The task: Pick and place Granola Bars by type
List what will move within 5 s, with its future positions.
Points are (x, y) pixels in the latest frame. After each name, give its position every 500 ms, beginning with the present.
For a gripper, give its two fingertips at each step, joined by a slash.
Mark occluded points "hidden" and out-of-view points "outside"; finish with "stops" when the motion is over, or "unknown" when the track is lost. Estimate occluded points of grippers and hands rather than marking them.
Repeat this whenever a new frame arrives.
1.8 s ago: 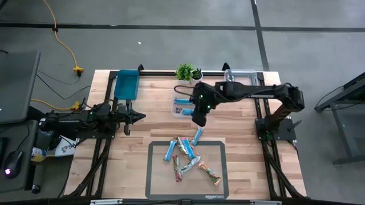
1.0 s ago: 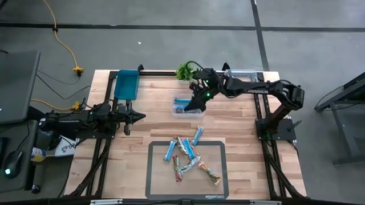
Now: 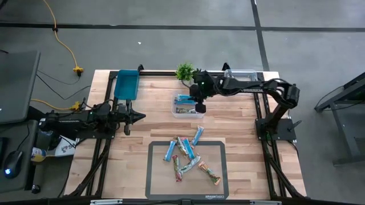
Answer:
robot's right gripper: (187, 100)/(187, 99) (187, 106)/(187, 105) (187, 108)/(187, 106) (187, 106)/(187, 102) (186, 111)/(186, 107) (193, 145)/(193, 141) (196, 159)/(198, 155) (202, 174)/(204, 170) (207, 175)/(210, 169) (204, 173)/(208, 166) (202, 173)/(206, 166)

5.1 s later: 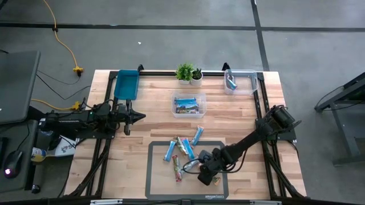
orange and silver granola bar: (209, 173) (209, 173) (209, 173) (204, 176) (185, 171) (165, 142) (157, 95) (142, 77) (140, 77) (139, 77) (137, 76)
robot's right gripper: (201, 172)/(205, 165) (202, 171)/(204, 166) (203, 172)/(204, 169) (199, 176)/(199, 174) (177, 173)/(177, 171) (160, 135)/(160, 133) (154, 88)/(155, 86) (139, 68)/(139, 67) (141, 60)/(142, 59) (142, 59)/(143, 59) (136, 68)/(137, 67)

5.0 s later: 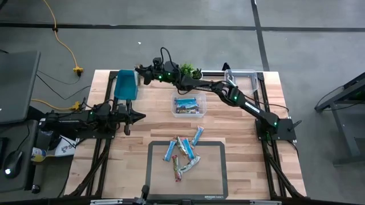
orange and silver granola bar: (137, 76) (139, 78) (141, 80) (147, 91) (148, 94) (146, 92) (145, 89) (144, 88) (143, 90) stops
robot's left gripper: (146, 116)/(146, 116) (146, 116)/(146, 116) (146, 116)/(146, 116) (146, 116)/(146, 116) (146, 113)/(146, 113) (145, 112)/(145, 112) (142, 105)/(142, 106) (138, 99)/(137, 103) (141, 97)/(140, 101) (150, 94)/(150, 99) (151, 90)/(151, 95)
robot's right gripper: (136, 68)/(137, 67) (134, 70)/(134, 69) (135, 72)/(135, 71) (142, 88)/(142, 87) (142, 90)/(142, 89) (140, 86)/(140, 85) (140, 85)/(140, 83) (140, 83)/(140, 82) (137, 85)/(137, 84) (137, 87)/(137, 85) (137, 88)/(137, 87)

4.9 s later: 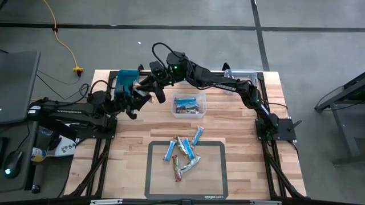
orange and silver granola bar: (143, 92) (143, 92) (143, 92) (143, 91) (136, 84) (124, 73) (126, 77) (127, 81) (127, 84) (128, 87) (128, 88)
robot's left gripper: (151, 90)/(151, 96) (151, 92)/(152, 95) (152, 93)/(152, 94) (152, 93)/(152, 95) (147, 86)/(148, 87) (129, 71)/(131, 72) (126, 77)/(128, 77) (125, 80)/(127, 80) (124, 83)/(126, 83) (124, 86)/(126, 86) (123, 87)/(128, 87)
robot's right gripper: (137, 88)/(137, 87) (138, 88)/(137, 87) (137, 88)/(137, 87) (137, 88)/(136, 82) (159, 58)/(161, 50) (190, 62)/(194, 55) (190, 64)/(194, 56) (188, 67)/(192, 59) (187, 71)/(190, 63) (186, 75)/(188, 66) (186, 75)/(188, 66)

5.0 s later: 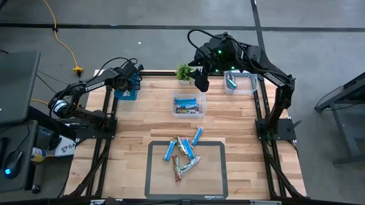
robot's left gripper: (124, 87)/(128, 87) (124, 86)/(130, 86) (146, 77)/(149, 78) (157, 101)/(158, 104) (159, 117)/(160, 121) stops
robot's right gripper: (186, 75)/(188, 66) (186, 75)/(188, 66) (187, 75)/(189, 67) (187, 76)/(190, 68) (193, 86)/(194, 78) (221, 87)/(220, 78) (240, 96)/(239, 88) (246, 101)/(245, 95) (246, 105)/(245, 100) (246, 105)/(245, 99) (243, 107)/(239, 101)

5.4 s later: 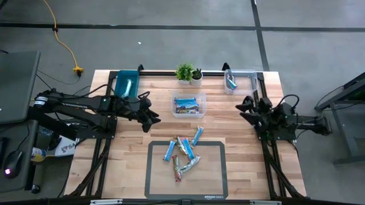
robot's left gripper: (159, 116)/(161, 120) (159, 115)/(161, 119) (159, 114)/(161, 119) (154, 121)/(156, 126) (156, 130)/(159, 133) (157, 139)/(161, 141) (163, 141)/(167, 143) (169, 144)/(173, 147) (168, 143)/(173, 145) (167, 147)/(172, 149) (169, 149)/(174, 151)
robot's right gripper: (239, 113)/(236, 107) (232, 119)/(231, 116) (229, 121)/(229, 121) stops

